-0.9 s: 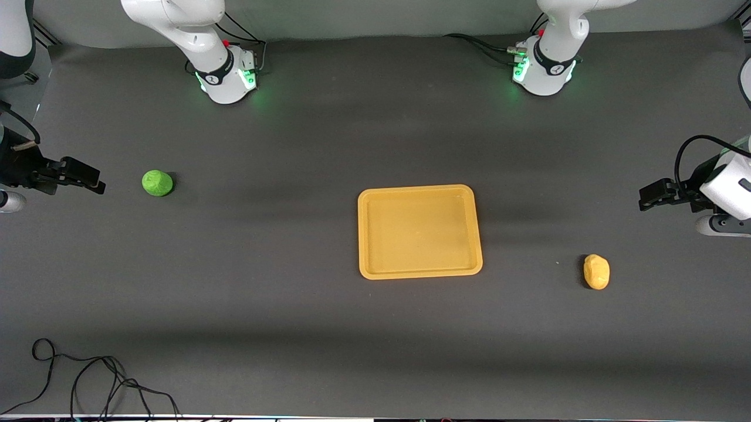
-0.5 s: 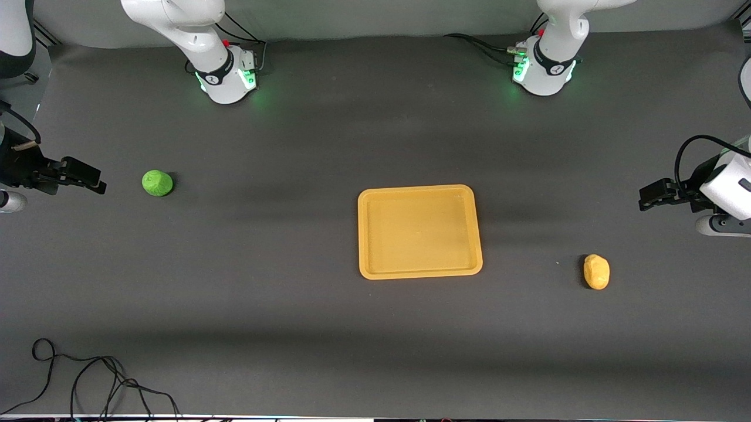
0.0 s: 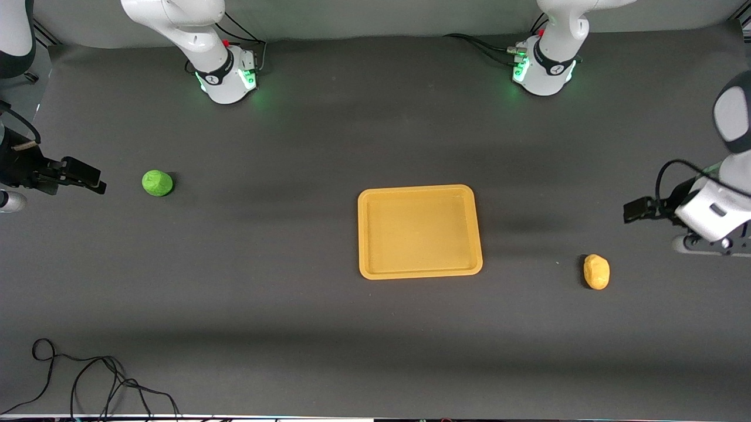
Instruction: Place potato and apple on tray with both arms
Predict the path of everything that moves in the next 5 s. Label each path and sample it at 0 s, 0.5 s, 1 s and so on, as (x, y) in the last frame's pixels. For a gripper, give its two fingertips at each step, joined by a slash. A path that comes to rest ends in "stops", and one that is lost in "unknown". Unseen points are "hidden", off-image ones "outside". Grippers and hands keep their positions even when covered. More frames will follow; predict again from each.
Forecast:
yellow potato: (596, 272) (596, 272) (596, 272) (594, 273) (574, 272) (488, 230) (467, 226) (456, 224) stops
green apple: (157, 183) (157, 183) (157, 183) (157, 183) (157, 183) (157, 183) (157, 183) (157, 183) (155, 185) (134, 199) (109, 211)
robot's left gripper: (627, 219)/(672, 221) (596, 259)/(633, 260) (581, 267)/(613, 271) (587, 268)/(606, 271) (571, 271)/(590, 270) (481, 231)/(500, 229) (451, 226)/(469, 224) (446, 226)/(476, 223) (511, 223)/(547, 219) (622, 209)/(667, 212) (661, 176)/(711, 179)
robot's right gripper: (58, 190)/(102, 189) (58, 190)/(102, 189) (36, 174)/(79, 171) (39, 141)/(78, 138) (66, 148)/(101, 145) (101, 171)/(132, 169) (129, 182)/(157, 181) (140, 182)/(167, 182) (148, 183)/(167, 182) (126, 200)/(148, 198) (84, 208)/(114, 201)

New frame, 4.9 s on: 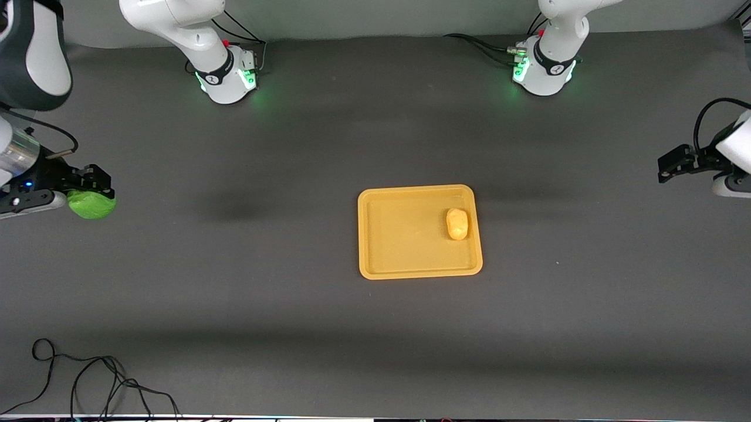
green apple: (92, 200) (151, 237) (332, 227) (414, 211) (414, 222) (413, 234) stops
robot's left gripper: (662, 179)/(713, 183) (667, 176)/(717, 178) (651, 183)/(698, 186) (644, 181)/(691, 185) (658, 175)/(706, 178) (650, 181)/(698, 184) (649, 189)/(697, 192) (647, 191)/(694, 193) (642, 193)/(691, 197) (640, 204)/(688, 208) (637, 201)/(683, 206)
robot's right gripper: (84, 201)/(112, 195) (143, 237)/(173, 231) (311, 232)/(339, 232) (395, 211)/(420, 212) (401, 231)/(422, 232) (393, 225)/(427, 228) (321, 195)/(363, 201) (184, 199)/(228, 203) (94, 187)/(137, 188) (63, 187)/(106, 189) (58, 187)/(102, 187)

